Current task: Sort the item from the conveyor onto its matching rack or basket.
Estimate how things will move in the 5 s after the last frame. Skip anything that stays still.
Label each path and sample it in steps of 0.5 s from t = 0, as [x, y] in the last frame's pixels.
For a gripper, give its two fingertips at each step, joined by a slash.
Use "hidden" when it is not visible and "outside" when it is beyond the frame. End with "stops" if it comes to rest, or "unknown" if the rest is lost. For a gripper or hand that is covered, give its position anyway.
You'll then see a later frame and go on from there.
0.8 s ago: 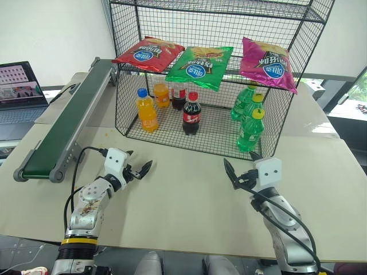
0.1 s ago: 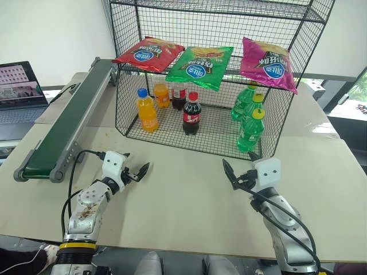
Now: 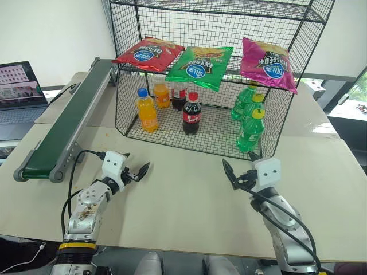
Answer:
red chip bag: [149, 54] [132, 58] [115, 62] [98, 67] [85, 81] [72, 95] [61, 111] [46, 132] [32, 158] [30, 160] [95, 69]
left gripper: [150, 162]/[130, 153] [150, 161]/[130, 152] [150, 160]/[130, 150] [150, 159]/[130, 149] [87, 160]/[78, 157] [24, 161]/[26, 165] [13, 174]/[23, 193] [15, 170]/[25, 189] [16, 170]/[23, 183] [20, 164]/[22, 172] [96, 65]/[97, 71]
right gripper: [222, 159]/[248, 151] [222, 158]/[247, 151] [221, 157]/[246, 150] [221, 157]/[246, 150] [198, 158]/[214, 140] [174, 158]/[182, 130] [164, 162]/[167, 126] [162, 161]/[164, 124] [162, 159]/[164, 122] [162, 156]/[167, 121] [190, 124]/[211, 98]

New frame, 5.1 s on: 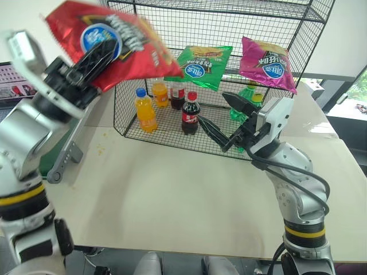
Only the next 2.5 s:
red chip bag: [111, 46] [153, 60] [147, 58] [147, 53] [147, 55] [147, 56]
left gripper: [115, 40]/[116, 46] [148, 56]/[148, 60] [143, 58]/[144, 62] [146, 55]/[145, 63] [141, 92]/[125, 95] [142, 143]/[119, 139]
right gripper: [197, 116]/[222, 93] [206, 107]/[239, 89] [204, 103]/[236, 85] [203, 101]/[236, 85] [206, 120]/[236, 106] [212, 140]/[239, 130]

